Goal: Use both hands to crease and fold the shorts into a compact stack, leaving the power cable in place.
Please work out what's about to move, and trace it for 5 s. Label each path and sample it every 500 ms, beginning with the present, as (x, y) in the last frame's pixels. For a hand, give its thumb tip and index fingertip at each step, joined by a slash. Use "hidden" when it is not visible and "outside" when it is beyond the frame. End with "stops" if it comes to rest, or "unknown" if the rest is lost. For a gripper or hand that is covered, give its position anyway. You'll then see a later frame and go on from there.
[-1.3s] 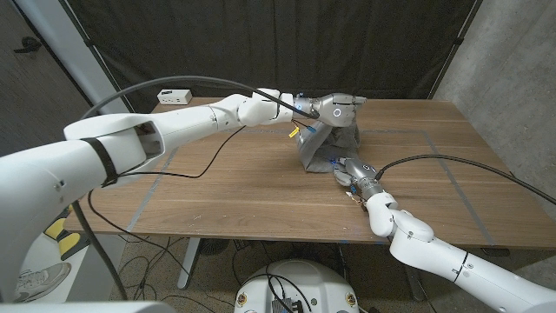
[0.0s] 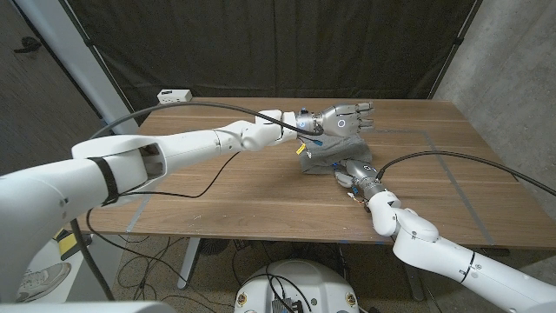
left robot hand: (355, 137)/(374, 129) (352, 133)/(370, 122) (345, 133)/(364, 122) (338, 131)/(357, 119) (330, 123)/(350, 109) (319, 109)/(336, 90) (307, 101)/(313, 71) (295, 94)/(290, 63) (281, 88)/(270, 64) (266, 85)/(255, 71) (257, 83)/(248, 75)
right robot hand: (334, 166)/(337, 159) (334, 169)/(337, 160) (337, 173)/(339, 160) (344, 175)/(344, 162) (350, 174)/(352, 162) (359, 167)/(360, 155) (363, 159)/(363, 145) (365, 150)/(363, 136) (365, 140)/(363, 128) (365, 130)/(365, 120) (365, 124)/(367, 116)

